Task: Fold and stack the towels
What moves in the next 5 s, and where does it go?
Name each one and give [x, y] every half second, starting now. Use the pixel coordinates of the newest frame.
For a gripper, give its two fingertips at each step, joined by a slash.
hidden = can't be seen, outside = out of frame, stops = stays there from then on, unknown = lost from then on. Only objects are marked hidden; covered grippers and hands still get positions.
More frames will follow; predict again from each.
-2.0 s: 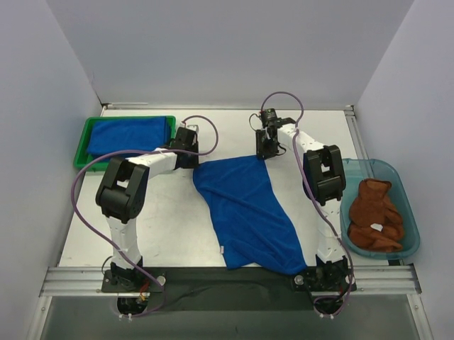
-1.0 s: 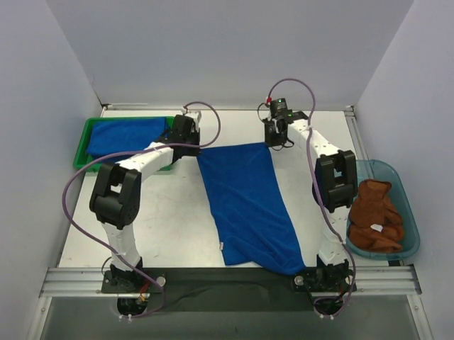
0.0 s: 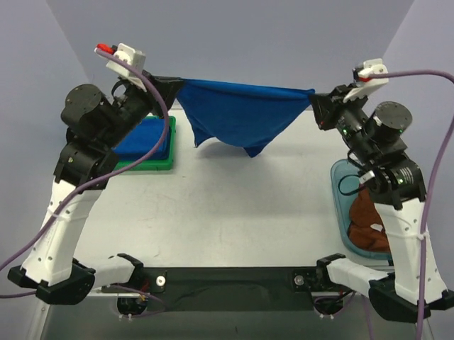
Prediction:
blue towel: [242, 113] [247, 158] [245, 191] [241, 183] [242, 180] [242, 183] [243, 196] [243, 200] [242, 197] stops
robot's left gripper: [179, 78]/[179, 78] [172, 104]/[173, 104] [197, 104]/[197, 104] [199, 113]/[200, 113] [202, 119]/[202, 119] [202, 119]/[202, 119] [207, 175]/[207, 175] [204, 203]/[205, 203] [206, 203]/[206, 203] [201, 192]/[201, 192] [202, 192]/[202, 192]
robot's right gripper: [313, 89]/[313, 89] [334, 106]/[334, 106] [290, 102]/[290, 102] [275, 118]/[276, 118] [279, 121]/[279, 121] [287, 126]/[287, 126] [288, 173]/[288, 173] [282, 199]/[282, 199] [281, 205]/[281, 205] [281, 194]/[281, 194] [287, 189]/[287, 189]

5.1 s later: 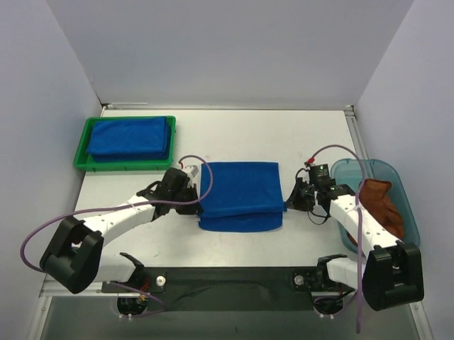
blue towel: [240, 197] [240, 201] [240, 202] [239, 204] [240, 207] [240, 207] [240, 207] [240, 207] [240, 207] [240, 207] [236, 210]
robot's left gripper: [201, 210]/[202, 210] [201, 218]/[201, 218] [200, 212]/[200, 212] [196, 218]/[199, 218] [187, 211]/[202, 211] [201, 215]/[216, 217] [202, 224]/[215, 227] [199, 230]/[211, 234] [202, 221]/[214, 224] [202, 224]/[212, 226] [203, 233]/[206, 234]
robot's right gripper: [286, 205]/[286, 205] [284, 219]/[284, 219] [284, 211]/[284, 211] [283, 224]/[284, 224] [275, 212]/[285, 214] [262, 222]/[277, 220] [259, 232]/[271, 229] [259, 220]/[273, 216] [264, 235]/[271, 234] [266, 237]/[270, 237] [276, 241]/[278, 242]

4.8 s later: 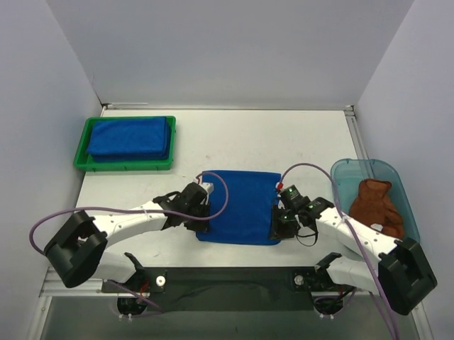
blue towel: [240, 208] [232, 213] [229, 215] stops
robot's left gripper: [206, 229]/[210, 229] [193, 243]/[198, 244] [197, 226]/[204, 226] [188, 232]/[194, 231] [192, 228]/[200, 226] [190, 250]/[196, 249] [187, 244]/[195, 242] [197, 191]/[204, 188] [197, 180]/[202, 177] [194, 180]/[199, 176] [187, 157]/[199, 154]
robot's right gripper: [269, 237]/[272, 237] [278, 243]/[281, 243] [265, 211]/[268, 211] [268, 216]/[270, 218] [262, 219]/[264, 220] [263, 239]/[266, 241] [272, 234]/[275, 236] [245, 175]/[252, 178] [235, 170]/[244, 173] [250, 165]/[258, 170] [257, 158]/[265, 158]

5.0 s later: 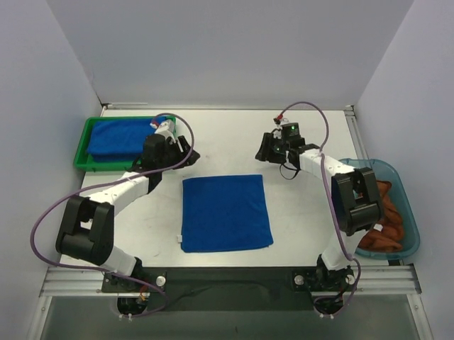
blue towel: [226, 214] [226, 214] [224, 213] [222, 213] [221, 212] [221, 212] [220, 211] [218, 209] [221, 206] [226, 200] [239, 173]
robot's left gripper: [187, 157]/[199, 154] [177, 180]/[190, 179] [176, 181]/[187, 180] [179, 179]/[185, 180] [182, 179]/[184, 179] [180, 178]/[188, 179] [177, 175]/[187, 177] [183, 171]/[189, 174] [188, 172]/[188, 172] [190, 163]/[190, 163] [196, 153]/[196, 153]
robot's right gripper: [257, 158]/[265, 158] [259, 176]/[265, 175] [253, 175]/[259, 174] [251, 175]/[256, 175] [254, 176]/[254, 176] [255, 177]/[255, 177] [254, 177]/[254, 177] [254, 177]/[254, 177] [255, 178]/[255, 178] [265, 163]/[265, 163] [290, 148]/[290, 148]

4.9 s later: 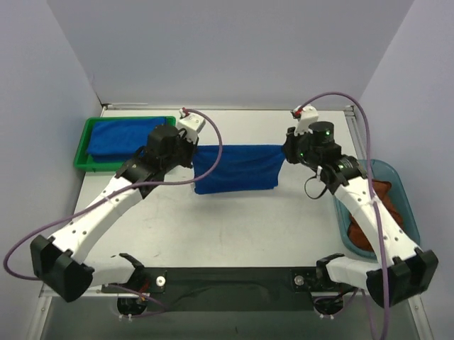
blue towel: [237, 168] [244, 188] [245, 203] [241, 191] [241, 195] [241, 203] [239, 207] [239, 208] [240, 210] stops
robot's left gripper: [196, 148]/[196, 148] [192, 167]/[192, 167] [198, 173]/[198, 173] [202, 156]/[202, 156] [201, 166]/[201, 166] [203, 197]/[203, 197] [200, 207]/[200, 207] [201, 198]/[201, 198] [194, 214]/[201, 214] [196, 194]/[212, 195] [203, 220]/[215, 220]
robot's right gripper: [283, 145]/[283, 145] [302, 162]/[302, 162] [283, 166]/[283, 166] [281, 156]/[281, 156] [282, 165]/[282, 165] [284, 185]/[284, 185] [280, 205]/[281, 205] [282, 201]/[282, 202] [279, 212]/[282, 213] [271, 197]/[279, 198] [270, 217]/[272, 218]

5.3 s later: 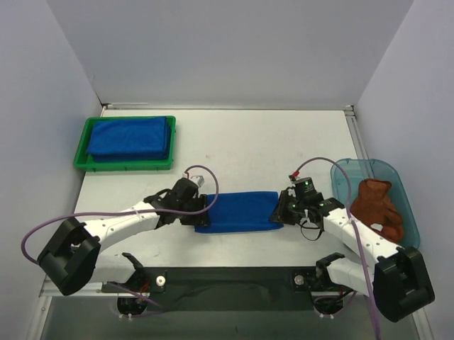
blue towel: [238, 212] [238, 213] [238, 213] [238, 212] [239, 206] [241, 198] stops
robot's left gripper: [199, 222]/[211, 222] [212, 221]/[217, 220] [202, 232]/[206, 231] [202, 194]/[209, 192] [202, 195]/[206, 193] [204, 176]/[208, 174] [208, 210]/[211, 209] [202, 210]/[204, 209] [169, 182]/[185, 175] [138, 188]/[162, 181] [134, 191]/[158, 185]
robot's right gripper: [270, 219]/[272, 219] [260, 215]/[262, 216] [269, 214]/[274, 218] [257, 193]/[266, 198] [260, 185]/[267, 191] [262, 173]/[269, 179] [265, 196]/[271, 201] [265, 193]/[270, 199] [234, 177]/[247, 174] [199, 212]/[208, 203] [195, 214]/[202, 205]

